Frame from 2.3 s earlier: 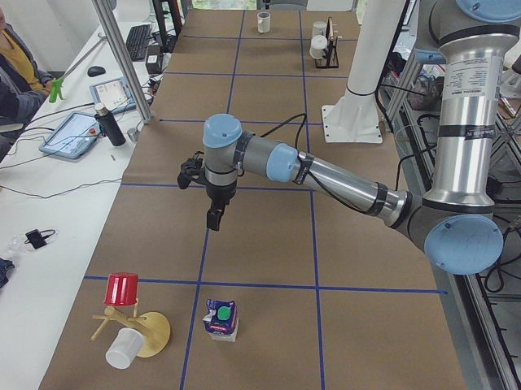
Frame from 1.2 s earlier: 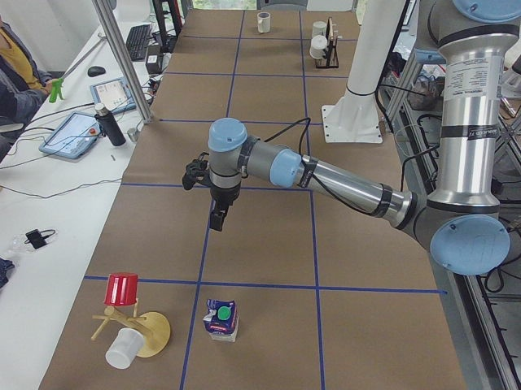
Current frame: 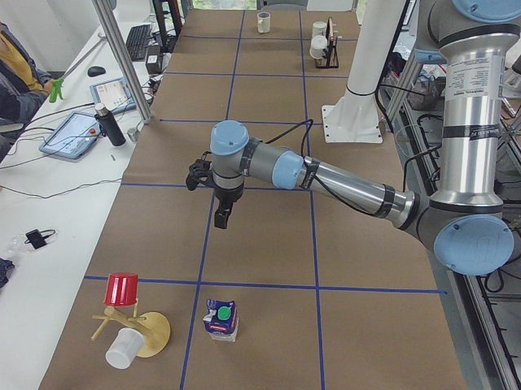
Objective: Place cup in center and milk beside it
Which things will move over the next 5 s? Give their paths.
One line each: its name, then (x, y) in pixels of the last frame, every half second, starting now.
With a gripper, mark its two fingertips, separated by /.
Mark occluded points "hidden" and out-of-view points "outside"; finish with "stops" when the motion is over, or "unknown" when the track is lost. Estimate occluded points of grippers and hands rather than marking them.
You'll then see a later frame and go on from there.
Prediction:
white mug: (264, 23) (264, 23) (264, 23) (264, 23) (266, 23) (260, 32) (250, 46) (240, 60) (246, 86) (255, 113) (253, 113)
robot's right gripper: (261, 5)/outside (261, 12)/(258, 5) (262, 15)/(260, 8) (263, 16)/(262, 11) (263, 15)/(263, 15) (256, 11)/(256, 11) (241, 6)/(241, 6) (234, 41)/(234, 41) (243, 81)/(243, 81) (248, 101)/(248, 101) (247, 100)/(247, 99)

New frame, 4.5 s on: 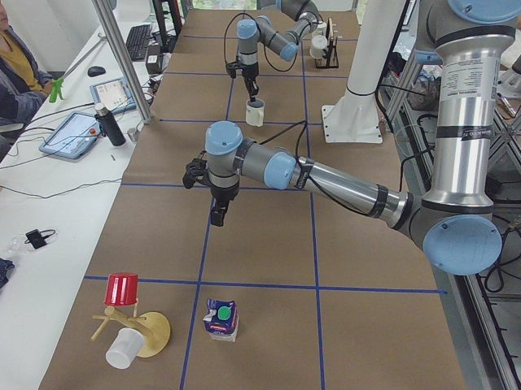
robot's left gripper: (219, 224)/(230, 201) (218, 233)/(230, 209) (212, 267)/(225, 242) (210, 301)/(221, 271) (214, 318)/(223, 286) (216, 324)/(224, 292) (206, 319)/(216, 287) (211, 325)/(220, 293) (213, 329)/(222, 297) (216, 332)/(224, 300) (218, 332)/(225, 303)
robot's right gripper: (248, 101)/(248, 100) (247, 100)/(247, 100) (247, 98)/(247, 97) (247, 90)/(241, 84) (247, 87)/(241, 80) (247, 87)/(241, 80) (248, 87)/(241, 80) (248, 87)/(241, 80) (247, 85)/(240, 78) (241, 58)/(237, 52) (243, 22)/(239, 17)

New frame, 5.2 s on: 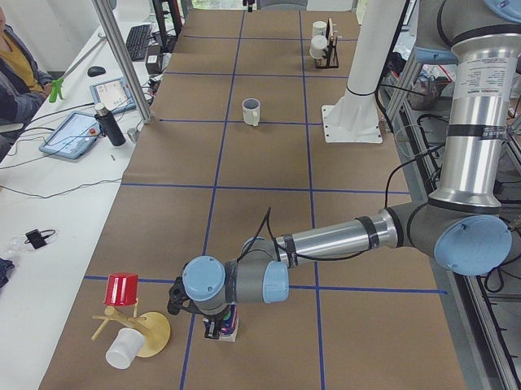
blue and white milk carton with green cap: (221, 320) (212, 267) (211, 207) (230, 137) (235, 119) stops
robot's left gripper: (218, 329)/(223, 305) (207, 289)/(209, 274) (204, 201)/(206, 189) (231, 127)/(232, 119) (237, 106)/(238, 99) (232, 109)/(232, 102) (228, 107)/(229, 94) (225, 120)/(232, 104) (230, 163)/(241, 142) (217, 224)/(230, 199) (212, 233)/(221, 207)
robot's right gripper: (246, 12)/(241, 7) outside outside outside outside outside outside outside outside stops

